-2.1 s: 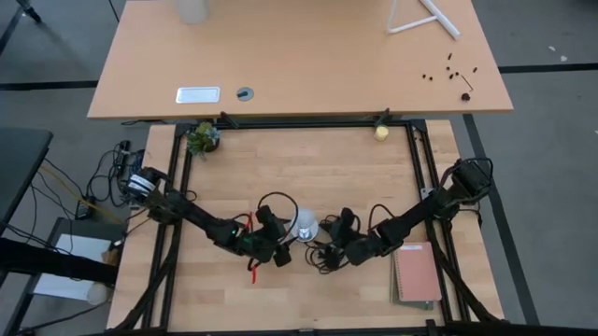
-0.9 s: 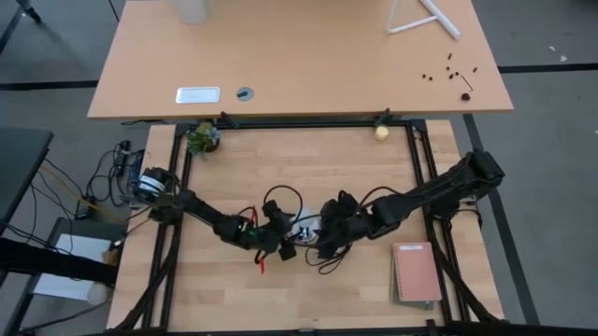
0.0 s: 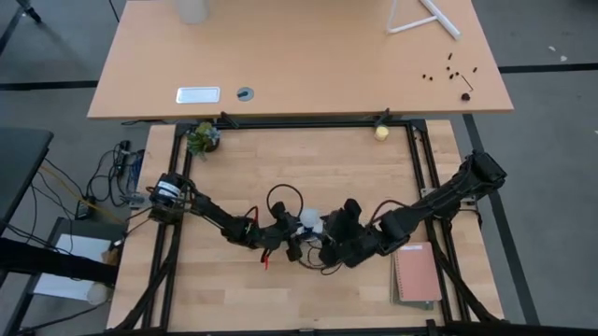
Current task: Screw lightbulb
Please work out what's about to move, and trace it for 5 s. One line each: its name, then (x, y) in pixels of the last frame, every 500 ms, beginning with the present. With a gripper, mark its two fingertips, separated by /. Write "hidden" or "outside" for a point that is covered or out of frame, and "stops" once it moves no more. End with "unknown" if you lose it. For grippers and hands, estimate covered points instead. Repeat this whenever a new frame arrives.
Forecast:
robot's right gripper: (312, 233)/(321, 218) (316, 236)/(324, 220) (312, 230)/(320, 210) (302, 226)/(313, 206) (299, 219)/(311, 201) (295, 219)/(304, 200) (296, 220)/(302, 205) (296, 230)/(299, 214) (298, 244)/(293, 230) (306, 240)/(298, 228) (304, 242)/(296, 225)

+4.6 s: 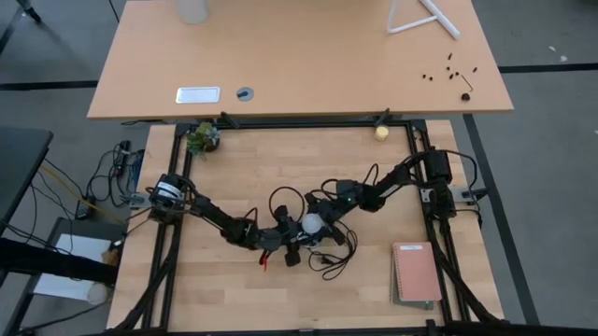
robot's right gripper: (306, 240)/(298, 228) (305, 240)/(298, 222) (322, 240)/(318, 223) (323, 241)/(326, 224) (324, 239)/(327, 220) (320, 230)/(322, 211) (313, 232)/(313, 213) (311, 230)/(311, 212) (304, 233)/(305, 214) (311, 233)/(313, 210) (305, 232)/(310, 209)

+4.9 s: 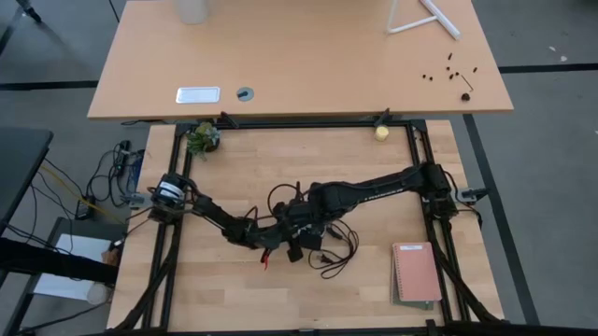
robot's right gripper: (306, 233)/(310, 210) (306, 232)/(311, 209) (306, 231)/(311, 210) (304, 232)/(310, 211) (305, 229)/(318, 212) (297, 224)/(315, 213) (299, 226)/(317, 215) (301, 226)/(316, 216) (304, 230)/(314, 218) (313, 234)/(306, 218) (315, 229)/(303, 215)

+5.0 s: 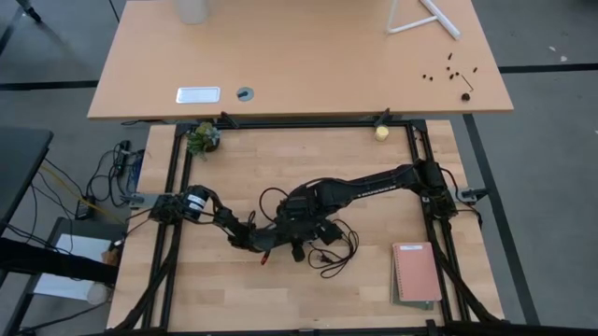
robot's right gripper: (315, 229)/(303, 215) (303, 234)/(311, 212) (298, 226)/(316, 211) (299, 228)/(316, 213) (304, 229)/(315, 218) (313, 233)/(307, 217) (314, 234)/(307, 215) (304, 235)/(317, 217) (298, 231)/(316, 218) (304, 230)/(315, 219) (315, 228)/(304, 216)

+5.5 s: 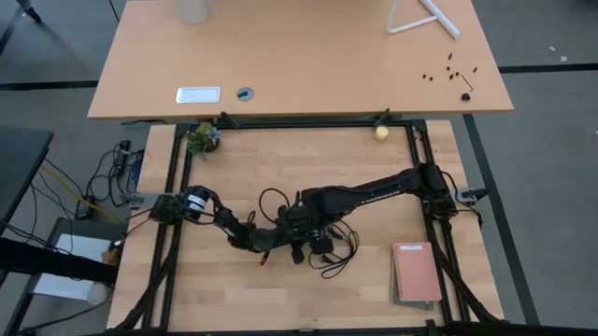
robot's right gripper: (313, 238)/(308, 215) (302, 229)/(319, 213) (303, 231)/(320, 217) (302, 227)/(315, 216) (312, 237)/(310, 220) (317, 230)/(304, 218) (310, 236)/(311, 211) (303, 231)/(320, 216) (305, 231)/(317, 221) (316, 236)/(310, 220) (319, 223)/(306, 206)

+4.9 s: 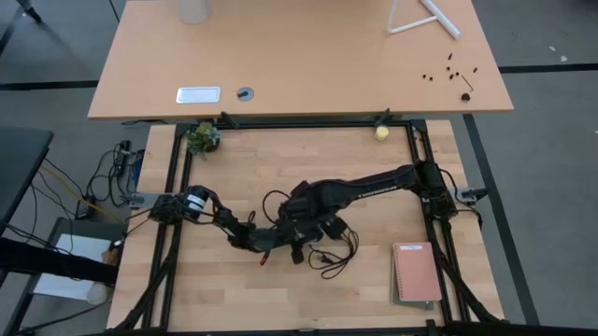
robot's right gripper: (321, 222)/(308, 208) (322, 229)/(314, 205) (315, 235)/(328, 215) (300, 234)/(318, 220) (304, 228)/(321, 212) (307, 230)/(316, 214) (317, 229)/(306, 215) (326, 217)/(313, 203) (321, 231)/(324, 212) (309, 239)/(324, 221) (300, 230)/(320, 216)

